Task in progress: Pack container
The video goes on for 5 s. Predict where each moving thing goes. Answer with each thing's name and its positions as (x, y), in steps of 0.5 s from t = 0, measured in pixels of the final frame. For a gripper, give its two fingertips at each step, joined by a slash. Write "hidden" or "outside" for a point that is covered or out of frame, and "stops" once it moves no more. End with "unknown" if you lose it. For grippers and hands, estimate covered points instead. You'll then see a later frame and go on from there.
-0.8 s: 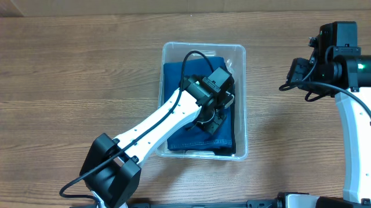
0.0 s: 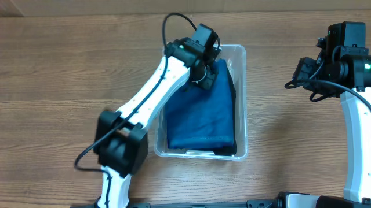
robot's left gripper: (206, 84)/(209, 85) (197, 74)/(199, 75) (177, 84)/(177, 84) (212, 131)/(212, 131) (209, 147)/(209, 147) (92, 74)/(125, 67) (88, 79)/(121, 69) (86, 67)/(119, 62) (81, 125)/(118, 122) (85, 142)/(120, 140) (85, 142)/(120, 140)
robot's right gripper: (295, 76)/(312, 83) (295, 77)/(312, 83) (294, 77)/(312, 83) (319, 80)/(335, 90) (321, 81)/(336, 92) (279, 85)/(292, 90) (241, 86)/(256, 86) (259, 33)/(289, 36) (282, 93)/(315, 96) (276, 130)/(308, 132) (280, 113)/(317, 108)

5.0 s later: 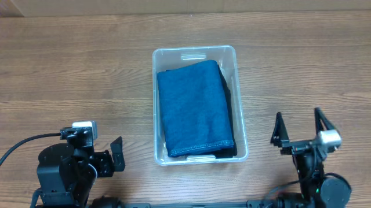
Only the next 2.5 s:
robot's left gripper: (85, 142)/(120, 140) (85, 142)/(121, 140) (85, 143)/(121, 140) (85, 119)/(119, 117) (92, 124)/(123, 122) (92, 124)/(123, 122)
robot's right gripper: (280, 113)/(317, 108) (271, 117)/(303, 116) stops

